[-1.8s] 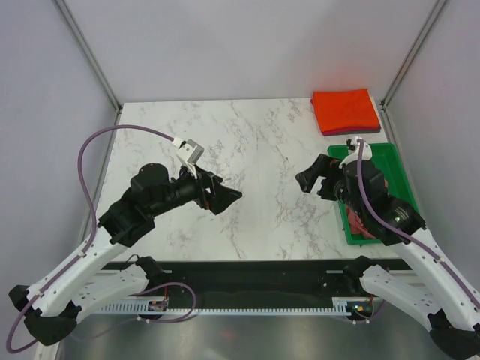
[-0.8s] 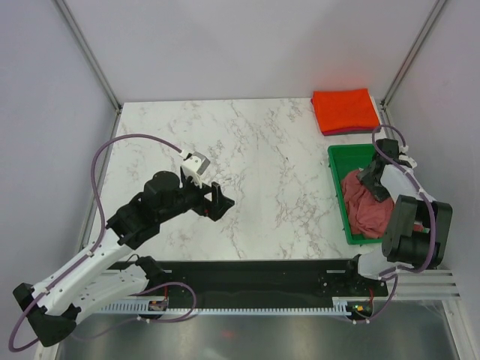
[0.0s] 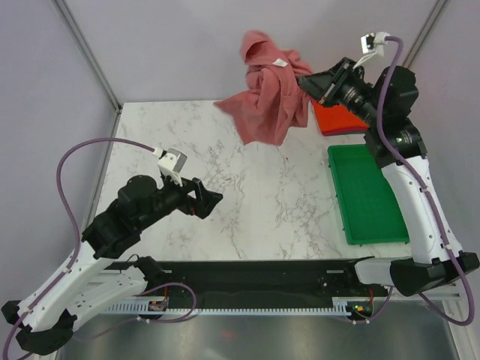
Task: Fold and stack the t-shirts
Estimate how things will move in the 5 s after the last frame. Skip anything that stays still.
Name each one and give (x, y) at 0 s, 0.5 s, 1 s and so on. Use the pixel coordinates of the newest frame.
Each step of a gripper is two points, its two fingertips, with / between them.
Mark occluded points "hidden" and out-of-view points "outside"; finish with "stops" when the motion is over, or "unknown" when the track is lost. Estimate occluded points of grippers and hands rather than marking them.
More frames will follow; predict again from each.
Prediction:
dusty pink t-shirt: (268, 92) (239, 202) (239, 202) (239, 202) (239, 202) (240, 201) (237, 197) (275, 173) (272, 175) (253, 187) (253, 186)
robot's left gripper: (200, 184)/(221, 194) (192, 201)/(215, 203) (201, 199)/(223, 193) (217, 201)/(235, 196) (225, 216)/(243, 212) (245, 210)/(250, 209) (238, 202)/(238, 202) (233, 179)/(233, 179) (205, 165)/(205, 165) (193, 174)/(204, 171) (195, 209)/(205, 210)
robot's right gripper: (299, 79)/(299, 79) (266, 195)/(277, 196) (271, 232)/(283, 232) (273, 238)/(286, 238) (285, 230)/(300, 231) (293, 207)/(310, 209) (275, 182)/(288, 183) (311, 142)/(311, 142) (299, 135)/(299, 135) (266, 144)/(270, 144) (271, 140)/(279, 141)

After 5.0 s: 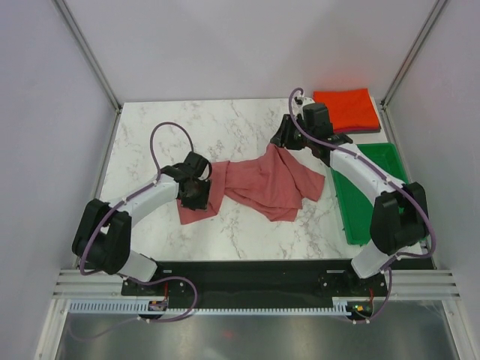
dusty pink t-shirt: (253, 186) (253, 186) (253, 185) (252, 183) (248, 181) stops
robot's left gripper: (195, 208)/(205, 209) (191, 213)/(200, 216) (198, 219)/(199, 220) (208, 184)/(208, 184) (163, 184)/(163, 184) (150, 191)/(161, 185) (158, 200)/(165, 195) (158, 198)/(165, 192) (161, 194)/(161, 194) (155, 175)/(155, 175) (164, 176)/(164, 176)
robot's right gripper: (271, 141)/(280, 142) (271, 151)/(279, 152) (271, 153)/(279, 154) (276, 162)/(284, 163) (285, 191)/(295, 193) (286, 189)/(296, 192) (286, 188)/(296, 191) (286, 188)/(295, 190) (289, 190)/(299, 193) (300, 206)/(309, 212) (299, 203)/(305, 211)

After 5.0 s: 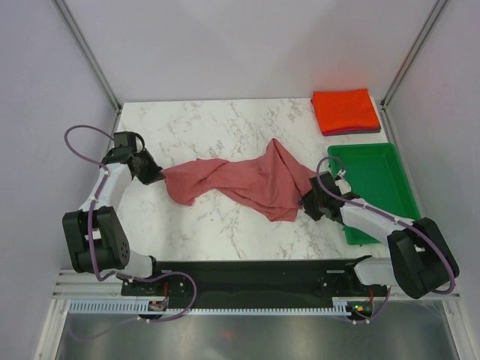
dusty pink t-shirt: (245, 180) (245, 179) (238, 175) (205, 193) (211, 198) (211, 198) (211, 198) (207, 198) (224, 194) (226, 151) (249, 94)
robot's left gripper: (164, 176)/(164, 176) (165, 175)/(165, 175) (142, 104)/(142, 104) (154, 160)/(154, 160) (156, 179)/(156, 179) (156, 179)/(156, 179) (156, 178)/(156, 178) (153, 169)/(153, 169) (144, 147)/(144, 147) (153, 79)/(153, 79) (116, 41)/(116, 41)
robot's right gripper: (299, 203)/(305, 211) (304, 206)/(304, 206) (346, 128)/(346, 128) (302, 206)/(306, 208) (260, 202)/(269, 205) (254, 202)/(261, 204) (256, 202)/(257, 203) (263, 188)/(263, 188) (325, 157)/(325, 157) (303, 56)/(303, 56) (365, 29)/(365, 29)

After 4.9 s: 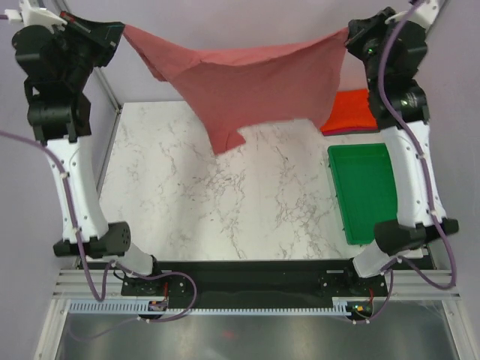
dusty pink t-shirt: (249, 82) (248, 144) (244, 173) (243, 173) (227, 157) (219, 168) (216, 183) (216, 163) (215, 143) (222, 153) (227, 162)
robot's left gripper: (121, 23)/(121, 23) (149, 158)/(149, 158) (147, 204)/(147, 204) (147, 202)/(147, 202) (98, 114)/(98, 114) (32, 153)/(32, 153) (113, 39)/(113, 39) (97, 5)/(97, 5) (123, 123)/(123, 123) (157, 187)/(157, 187) (155, 184)/(155, 184)
robot's right gripper: (352, 21)/(352, 21) (338, 154)/(338, 154) (328, 222)/(328, 222) (327, 221)/(327, 221) (348, 115)/(348, 115) (406, 139)/(406, 139) (306, 59)/(306, 59) (313, 26)/(313, 26) (316, 128)/(316, 128) (320, 208)/(320, 208) (321, 208)/(321, 208)

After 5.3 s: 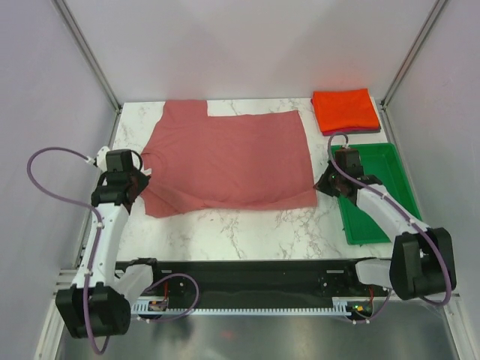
robot's left gripper: (142, 180)/(142, 180) (143, 164)/(143, 164) (151, 157)/(151, 157) (161, 146)/(161, 146) (167, 144)/(167, 144) (173, 140)/(173, 140) (163, 137)/(169, 135) (164, 166)/(170, 163) (159, 189)/(166, 186) (153, 177)/(163, 172) (178, 166)/(185, 161)
robot's right gripper: (315, 187)/(315, 187) (310, 172)/(310, 172) (309, 165)/(309, 165) (311, 164)/(311, 164) (312, 159)/(312, 159) (312, 156)/(312, 156) (311, 149)/(313, 149) (301, 161)/(304, 161) (306, 186)/(307, 186) (307, 201)/(310, 201) (301, 190)/(304, 190)

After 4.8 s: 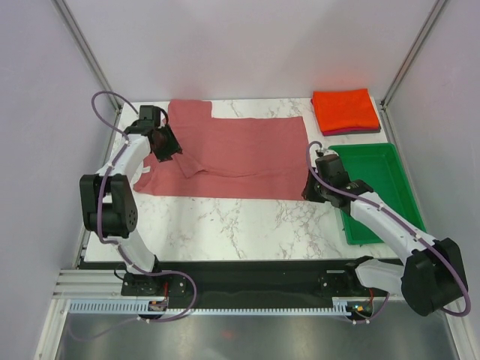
robot's left gripper: (172, 158)/(181, 152) (181, 172)/(186, 169) (184, 174)/(187, 171) (186, 173)/(189, 171) (188, 172)/(188, 172) (194, 154)/(194, 154) (207, 149)/(210, 148) (173, 164)/(177, 162) (151, 184)/(154, 182) (145, 181)/(151, 178) (142, 179)/(142, 179)
robot's right gripper: (302, 194)/(306, 194) (301, 188)/(303, 188) (301, 188)/(303, 188) (301, 188)/(304, 189) (301, 189)/(304, 189) (302, 189)/(305, 189) (302, 188)/(306, 189) (294, 180)/(296, 180) (297, 192)/(298, 192) (304, 203)/(305, 203) (304, 202)/(304, 202)

